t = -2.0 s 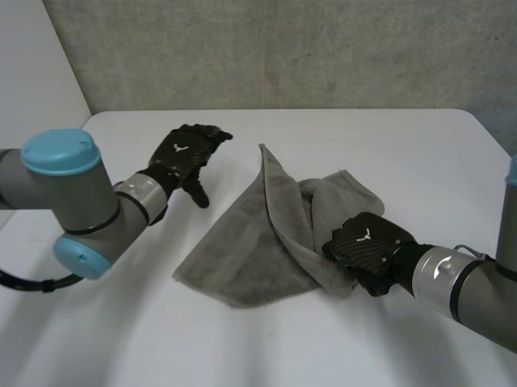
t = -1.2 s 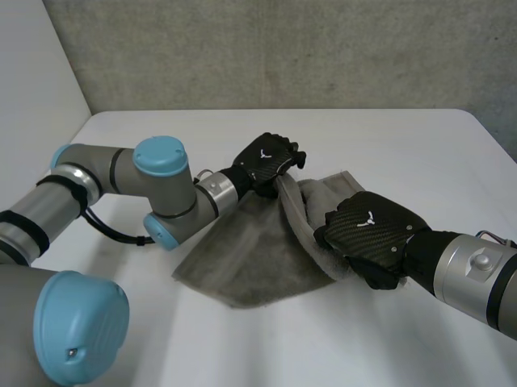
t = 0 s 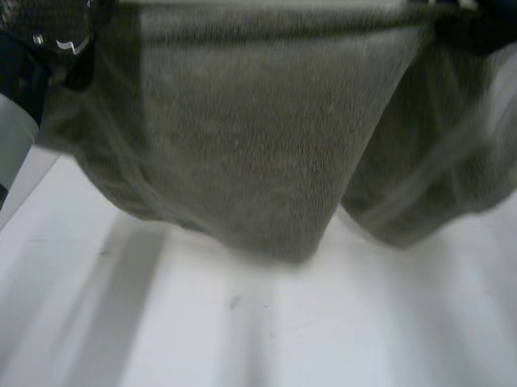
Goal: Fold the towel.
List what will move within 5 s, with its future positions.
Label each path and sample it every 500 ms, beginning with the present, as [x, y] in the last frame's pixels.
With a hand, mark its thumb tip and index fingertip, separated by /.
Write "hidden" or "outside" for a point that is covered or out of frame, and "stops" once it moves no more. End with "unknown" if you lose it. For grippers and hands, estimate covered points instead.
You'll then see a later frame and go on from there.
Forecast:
grey towel: [279, 125] [271, 214] [265, 203] [259, 192] [256, 183] [262, 181] [268, 178] [272, 187] [278, 219] [280, 230] [270, 203]
left robot hand: [87, 73]/[109, 16] [195, 148]/[201, 115] [185, 172]/[194, 143] [176, 195]/[187, 171] [167, 214]/[180, 193] [163, 218]/[176, 193] [158, 223]/[172, 193] [133, 218]/[147, 189] [107, 228]/[124, 194] [113, 234]/[131, 202] [123, 222]/[138, 192]
right robot hand: [443, 35]/[448, 8] [339, 122]/[322, 105] [340, 158]/[325, 139] [342, 195]/[328, 174] [347, 220]/[335, 198] [370, 202]/[359, 183] [393, 183]/[382, 167] [430, 185]/[414, 164] [451, 204]/[424, 176] [438, 209]/[410, 183] [413, 202]/[389, 178]

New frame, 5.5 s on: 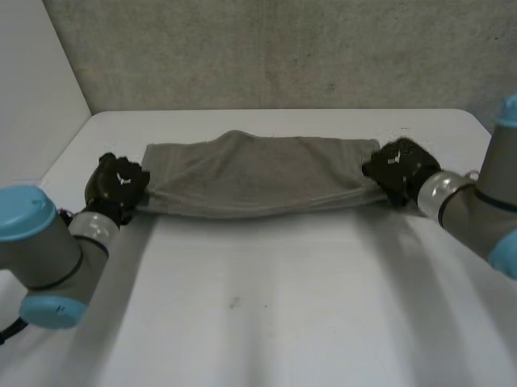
grey towel: [260, 176] [263, 184] [266, 193] [269, 202] [273, 204] [276, 206] [277, 209] [271, 213] [271, 213] [273, 213] [341, 223]
left robot hand: [133, 210]/[146, 182] [129, 221]/[144, 194] [125, 233]/[141, 206] [121, 244]/[138, 219] [136, 223]/[151, 200] [151, 202]/[163, 181] [153, 185]/[166, 158] [135, 174]/[154, 127] [134, 217]/[155, 153] [134, 231]/[156, 160] [131, 229]/[153, 156]
right robot hand: [388, 194]/[367, 173] [408, 205]/[389, 185] [429, 216]/[410, 197] [449, 227]/[432, 210] [423, 201]/[408, 183] [397, 175]/[384, 156] [385, 156]/[371, 126] [395, 147]/[374, 90] [411, 205]/[392, 172] [423, 227]/[409, 206] [475, 151]/[460, 126]

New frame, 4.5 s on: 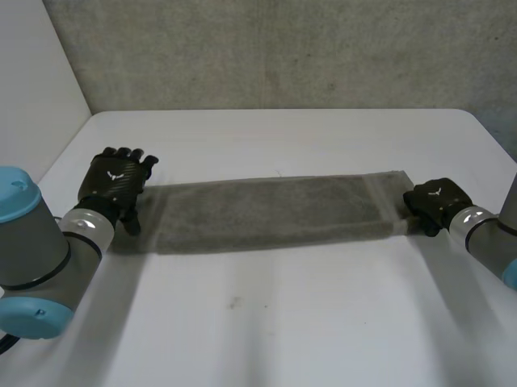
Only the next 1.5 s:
grey towel: [273, 213] [341, 223] [295, 228] [285, 230]
left robot hand: [134, 231]/[156, 160] [131, 229]/[153, 156] [133, 223]/[156, 147] [180, 227]/[211, 149]
right robot hand: [423, 227]/[409, 206] [475, 151]/[460, 126] [208, 247]/[192, 227] [340, 242]/[323, 221]

